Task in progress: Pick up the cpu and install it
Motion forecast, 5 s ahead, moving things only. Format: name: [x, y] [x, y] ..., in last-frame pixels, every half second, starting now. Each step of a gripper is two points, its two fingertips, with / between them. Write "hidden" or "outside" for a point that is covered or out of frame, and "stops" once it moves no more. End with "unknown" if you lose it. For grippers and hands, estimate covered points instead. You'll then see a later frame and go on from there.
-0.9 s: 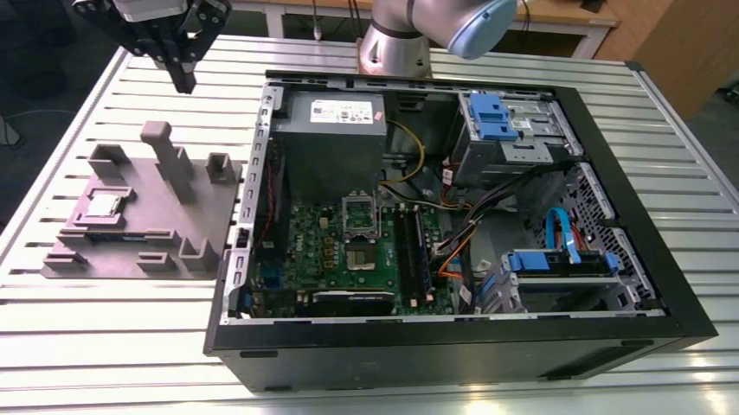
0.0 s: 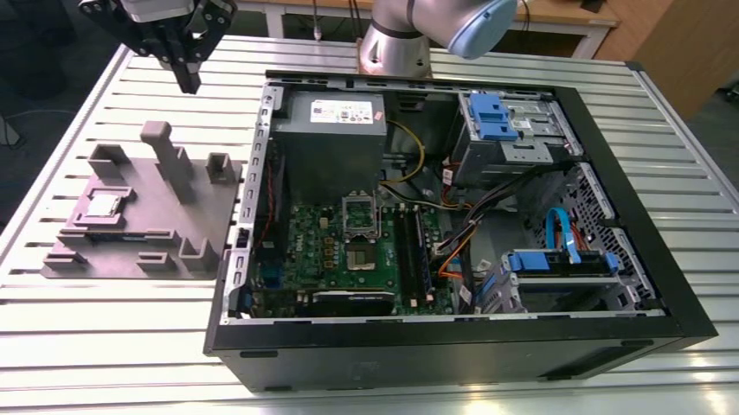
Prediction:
gripper: [192, 91]/[192, 91] [192, 91]/[192, 91] [194, 91]/[194, 91] [196, 91]/[196, 91] [195, 91]/[195, 91] [192, 91]/[192, 91] [188, 91]/[188, 91] [184, 91]/[184, 91] [179, 91]/[179, 91] [174, 91]/[174, 91] [168, 91]/[168, 91]

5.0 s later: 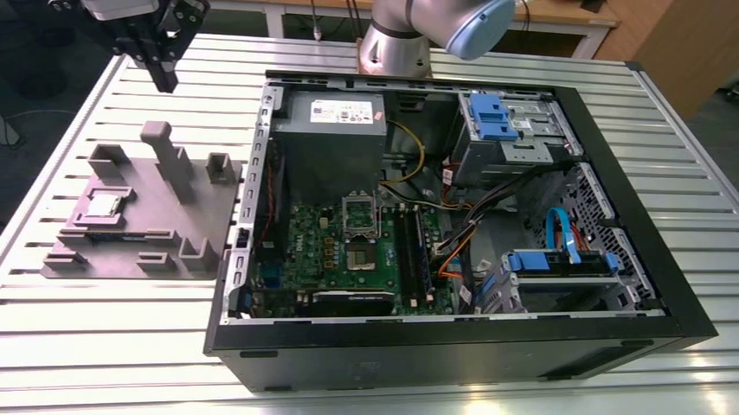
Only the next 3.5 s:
gripper: [168, 91]/[168, 91] [164, 91]/[164, 90] [158, 90]/[157, 90] [155, 90]/[155, 90] [154, 90]/[154, 90] [151, 90]/[151, 90] [148, 90]/[147, 90] [145, 90]/[145, 90]

